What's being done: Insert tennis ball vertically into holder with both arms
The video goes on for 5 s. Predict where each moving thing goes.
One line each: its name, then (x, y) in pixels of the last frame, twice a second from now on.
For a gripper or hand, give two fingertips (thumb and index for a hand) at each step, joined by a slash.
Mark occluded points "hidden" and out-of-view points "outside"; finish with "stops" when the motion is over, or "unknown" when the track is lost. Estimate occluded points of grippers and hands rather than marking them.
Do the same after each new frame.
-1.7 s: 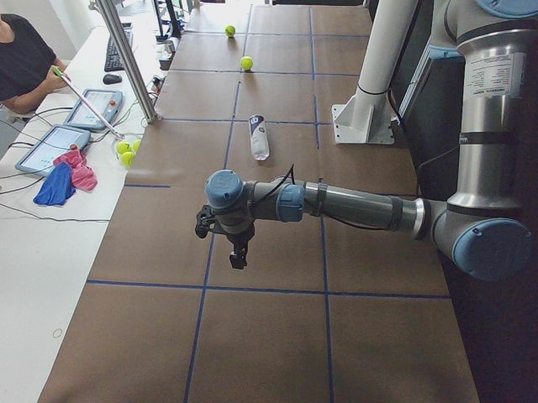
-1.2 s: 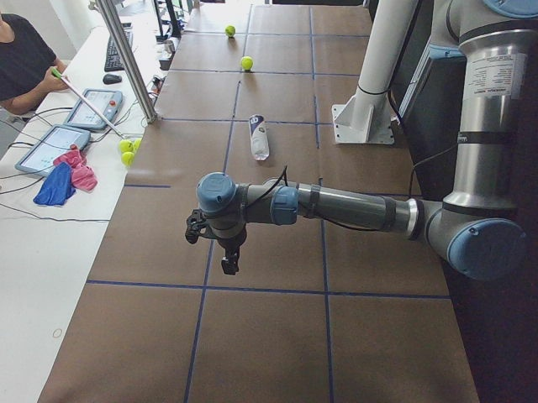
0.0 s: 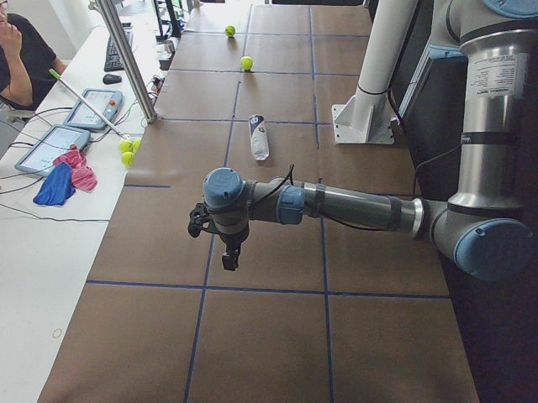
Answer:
person's hand: (4, 23)/(14, 26) (3, 21)/(9, 19) (1, 19)/(5, 12) outside outside outside outside outside outside outside outside
robot's left gripper: (235, 265)/(243, 238) (233, 260)/(243, 233) (226, 232)/(242, 210) (225, 174)/(245, 159) (241, 130)/(262, 121) (253, 113)/(274, 109) (247, 108)/(267, 107) (248, 112)/(267, 113) (253, 118)/(272, 120) (249, 116)/(268, 119) (249, 121)/(267, 123)

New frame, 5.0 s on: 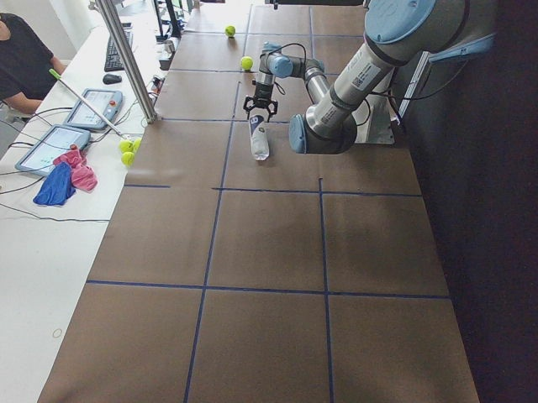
clear tennis ball can: (259, 138) (259, 137) (258, 137) (258, 136) (255, 121) (252, 105) (250, 90) (256, 93) (263, 96) (267, 99) (269, 101)
robot's left gripper: (249, 121)/(267, 124) (248, 125)/(266, 127) (247, 130)/(266, 132) (248, 129)/(264, 131) (239, 103)/(252, 105) (234, 83)/(246, 79) (237, 79)/(249, 72) (247, 86)/(259, 80) (254, 87)/(265, 81) (257, 86)/(268, 81) (262, 89)/(273, 83)
robot's right gripper: (276, 10)/(272, 5) (276, 10)/(272, 5) (276, 10)/(272, 5) (276, 10)/(272, 5) (276, 10)/(272, 5) (276, 11)/(272, 6) (268, 12)/(262, 7) (252, 19)/(247, 11) (250, 30)/(244, 22) (249, 40)/(243, 32) (249, 44)/(243, 35)

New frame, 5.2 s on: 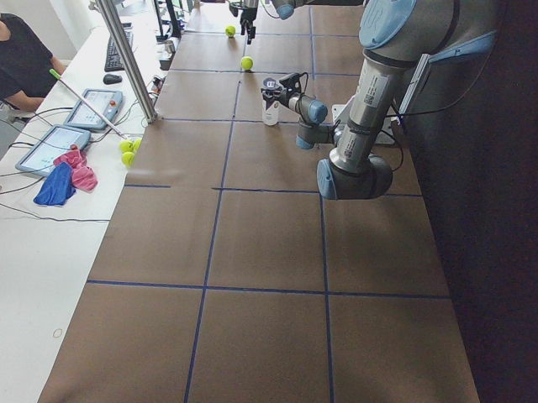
yellow tennis ball: (246, 63) (246, 63) (246, 63) (246, 60) (245, 56) (244, 53) (251, 57) (259, 64) (268, 71) (272, 90) (273, 115)
robot's right gripper: (249, 45)/(243, 36) (249, 46)/(243, 38) (249, 54)/(243, 45) (250, 65)/(244, 57) (249, 70)/(243, 62) (245, 62)/(241, 57) (256, 65)/(254, 61) (268, 76)/(266, 73) (270, 79)/(268, 76) (272, 78)/(269, 74) (270, 75)/(267, 71)

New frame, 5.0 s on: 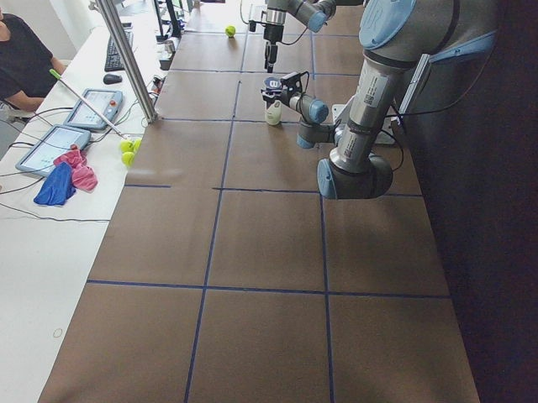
yellow tennis ball: (230, 31) (230, 31) (230, 31) (230, 31) (230, 31) (230, 31) (230, 31) (233, 33) (241, 37) (249, 41) (256, 52)
robot's right gripper: (269, 74)/(266, 70) (244, 53)/(243, 46) (225, 35)/(224, 25) (224, 31)/(223, 21) (227, 32)/(227, 22) (230, 37)/(229, 26) (230, 37)/(229, 27) (227, 36)/(226, 27) (223, 29)/(222, 22) (243, 44)/(245, 40) (260, 63)/(262, 60)

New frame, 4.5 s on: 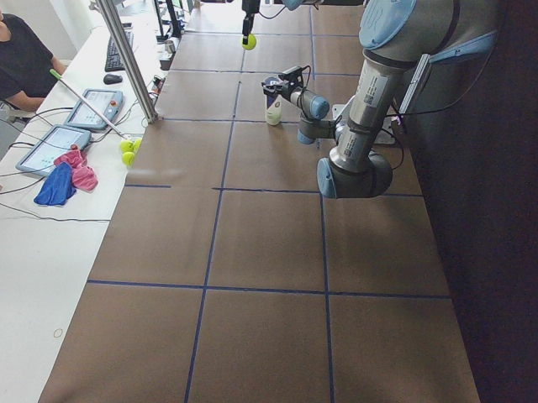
yellow tennis ball: (249, 41) (256, 53) (263, 64) (269, 77) (271, 92) (273, 106) hidden hidden hidden (273, 106) (273, 106)
robot's left gripper: (262, 84)/(278, 77) (262, 85)/(278, 78) (262, 86)/(278, 78) (262, 86)/(277, 79) (262, 86)/(278, 79) (262, 85)/(277, 78) (261, 72)/(277, 64) (242, 69)/(258, 60) (201, 98)/(215, 89) (168, 162)/(182, 150) (175, 218)/(186, 197)
robot's right gripper: (244, 44)/(246, 40) (260, 64)/(263, 61) (262, 78)/(264, 74) (267, 77)/(269, 73) (268, 75)/(270, 71) (266, 70)/(269, 65) (256, 56)/(260, 52) (244, 44)/(248, 38) (235, 27)/(238, 19) (233, 8)/outside outside

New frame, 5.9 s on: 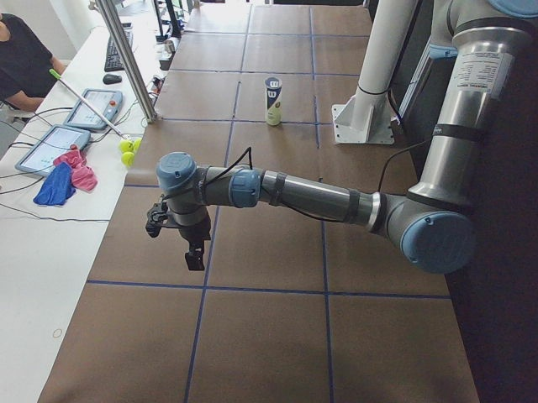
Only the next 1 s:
robot's left gripper: (202, 269)/(208, 241) (209, 271)/(217, 243) (214, 268)/(222, 240)

